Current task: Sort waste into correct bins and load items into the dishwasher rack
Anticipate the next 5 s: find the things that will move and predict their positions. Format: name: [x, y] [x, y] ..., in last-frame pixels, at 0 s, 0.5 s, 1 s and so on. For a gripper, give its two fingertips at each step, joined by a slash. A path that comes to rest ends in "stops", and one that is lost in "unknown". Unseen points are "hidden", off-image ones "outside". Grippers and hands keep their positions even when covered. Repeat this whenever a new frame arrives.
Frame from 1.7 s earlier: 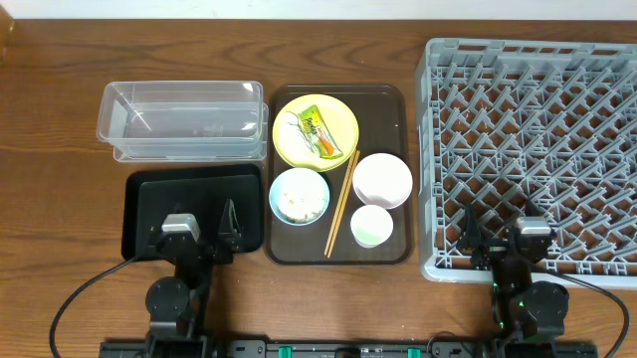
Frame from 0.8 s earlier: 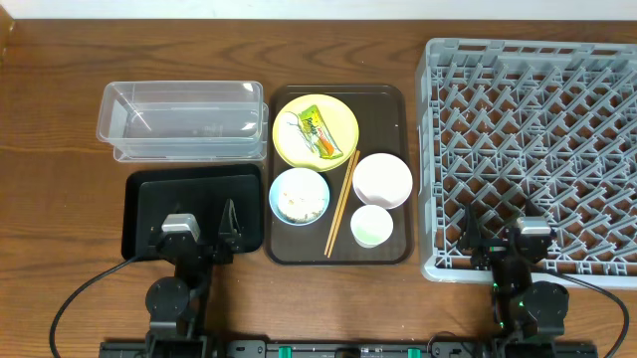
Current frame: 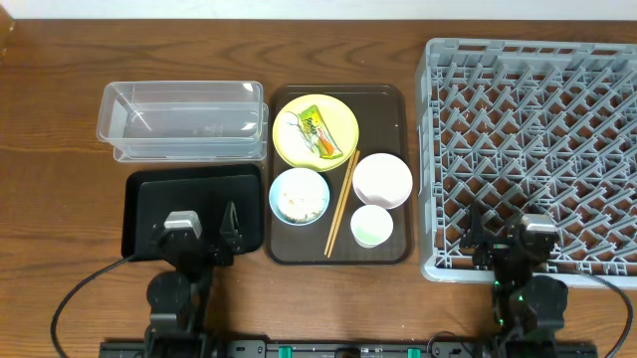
crumpled white napkin: [296, 133] [296, 133] [296, 133] hidden hidden hidden hidden hidden hidden [224, 128] [224, 128]
left gripper: [232, 202]/[179, 204] [241, 185]/[209, 170] [250, 168]/[239, 137] [284, 156]/[283, 120] [311, 152]/[311, 122] [305, 148]/[306, 127] [287, 138]/[288, 126] [235, 123]/[241, 111] [260, 133]/[275, 107] [303, 147]/[318, 121] [321, 147]/[330, 131]
right gripper: [474, 203]/[532, 203] [475, 204]/[512, 186] [475, 205]/[491, 170] [476, 206]/[483, 163] stops

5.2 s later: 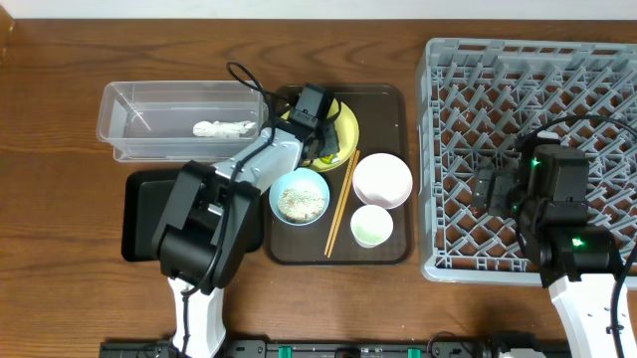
green and orange snack wrapper: [318, 137] [269, 102] [235, 117] [233, 118] [233, 118] [233, 118] [233, 118] hidden [233, 118] stops
light blue bowl: [300, 197] [300, 197] [300, 197] [300, 197] [300, 197] [303, 193] [289, 189] [244, 181] [235, 190] [226, 186] [218, 179]
rice leftovers: [301, 203] [301, 203] [301, 203] [301, 203] [301, 203] [304, 200] [289, 196] [240, 189] [220, 207] [215, 221] [215, 221]
left gripper: [321, 143]/[327, 134] [264, 111]/[272, 99] [225, 128]/[243, 102] [304, 154]/[304, 117] [323, 189]/[348, 196] [324, 194]/[340, 199] [312, 188]/[320, 190] [260, 171]/[269, 167] [229, 183]/[238, 178] [214, 176]/[221, 170] [206, 170]/[212, 164]

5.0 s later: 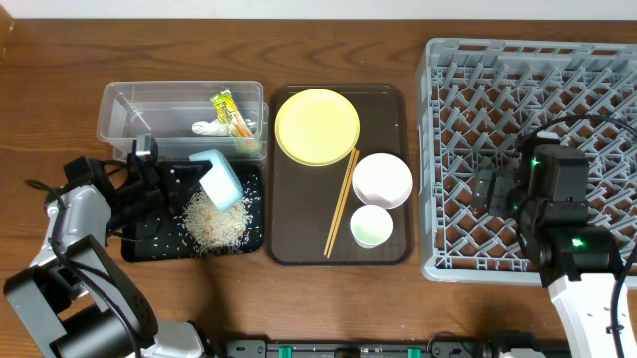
light blue bowl: [218, 179] [218, 179] [219, 179] [241, 181] [290, 191] [298, 197] hidden [306, 190] stops
rice leftovers: [215, 221] [215, 221] [215, 221] [215, 221] [214, 218] [212, 208] [212, 208] [213, 209] [216, 215] [218, 220] [218, 220]
pale green-white cup: [371, 226] [371, 226] [371, 226] [371, 226] [371, 226] [371, 226] [371, 226] [370, 219] [370, 168] [371, 129] [378, 137]
left gripper: [206, 170]/[212, 164] [205, 169]/[211, 163] [207, 168]/[213, 162] [238, 173]/[245, 168] [307, 189]/[317, 190] [319, 202]/[336, 205] [343, 218]/[361, 208] [355, 217]/[349, 222] [351, 171]/[349, 170] [348, 136]/[350, 130] [353, 143]/[356, 136]
right gripper: [476, 206]/[483, 163] [476, 206]/[483, 163] [476, 206]/[483, 163] [476, 206]/[483, 163] [476, 206]/[483, 163] [476, 206]/[483, 163] [476, 206]/[483, 163] [467, 202]/[476, 161] [421, 186]/[444, 151] [385, 171]/[417, 141] [384, 168]/[410, 136]

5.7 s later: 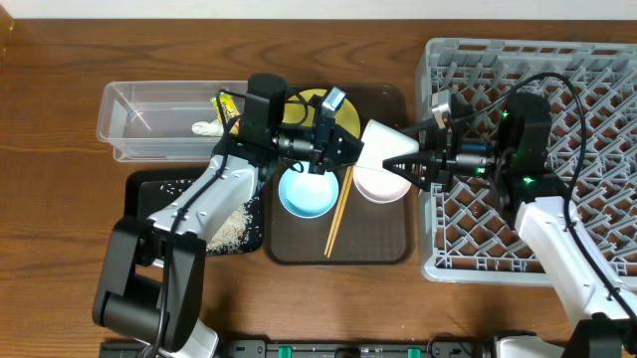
pale green-white cup: [388, 149] [440, 153] [493, 157] [531, 198] [521, 205] [517, 203] [517, 203] [517, 203] hidden [517, 203] [517, 203]
left gripper: [360, 153]/[364, 145] [332, 157]/[336, 150] [305, 161]/[309, 154] [292, 159]/[295, 152] [291, 159]/[294, 152] [282, 167]/[284, 159] [263, 191]/[264, 182] [247, 197]/[249, 189] stops
right gripper: [383, 164]/[400, 129] [432, 163]/[450, 133] [481, 162]/[501, 137] [515, 196]/[539, 179] [504, 199]/[542, 204] [499, 190]/[547, 206] [490, 146]/[509, 125] [399, 142]/[418, 148] [378, 159]/[395, 151] [389, 166]/[401, 159] [418, 137]/[427, 132]

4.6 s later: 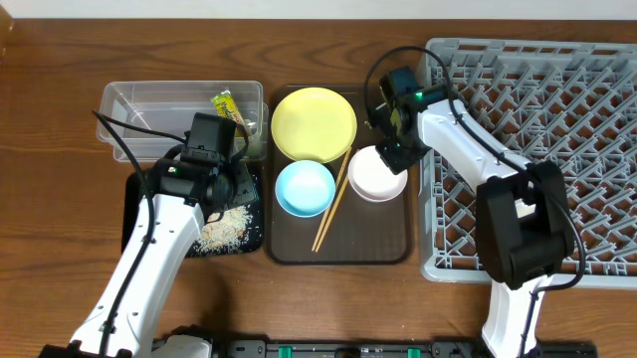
light blue bowl: [305, 188] [305, 188] [305, 188] [305, 188] [305, 188] [305, 188] [305, 188] [305, 188] [319, 178] hidden hidden
pale pink bowl: [377, 174] hidden hidden [497, 58] [473, 77] [458, 89] hidden [451, 96] stops
wooden chopstick: [336, 201] [336, 201] [336, 201] [336, 201] [336, 201] [336, 201] [336, 201] [336, 201] [347, 203] [357, 206] [362, 207]
left gripper: [246, 197]/[248, 189] [246, 197]/[248, 189] [246, 197]/[248, 189] [246, 197]/[248, 189] [246, 197]/[248, 189] [243, 197]/[246, 189] [223, 197]/[227, 189] [208, 197]/[213, 190] stops
right gripper: [391, 167]/[402, 161] [430, 126]/[438, 121] [488, 72]/[495, 67] [494, 44]/[503, 39] [472, 63]/[482, 57] [445, 91]/[454, 76] [385, 139]/[396, 123] [334, 177]/[348, 176] [339, 176]/[350, 174] [430, 122]/[439, 119] [545, 62]/[553, 58]

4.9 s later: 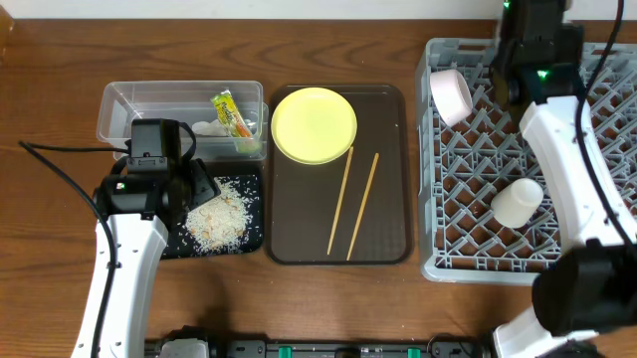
light blue bowl: hidden [557, 64] [527, 70] hidden hidden [502, 96] stops
wooden chopstick: [362, 207] [362, 207] [362, 207] [362, 207] [362, 207] [362, 207] [371, 207] [382, 208] [408, 180] [443, 178] [443, 173]
right gripper: [538, 62]/[547, 58] [571, 66]/[576, 58] [538, 75]/[543, 67] [480, 103]/[487, 82] [423, 140]/[434, 120] [367, 191]/[388, 190] [366, 203]/[383, 205] [377, 205]/[387, 205] [404, 180]/[411, 180] [440, 176]/[447, 176] [438, 176]/[449, 176]

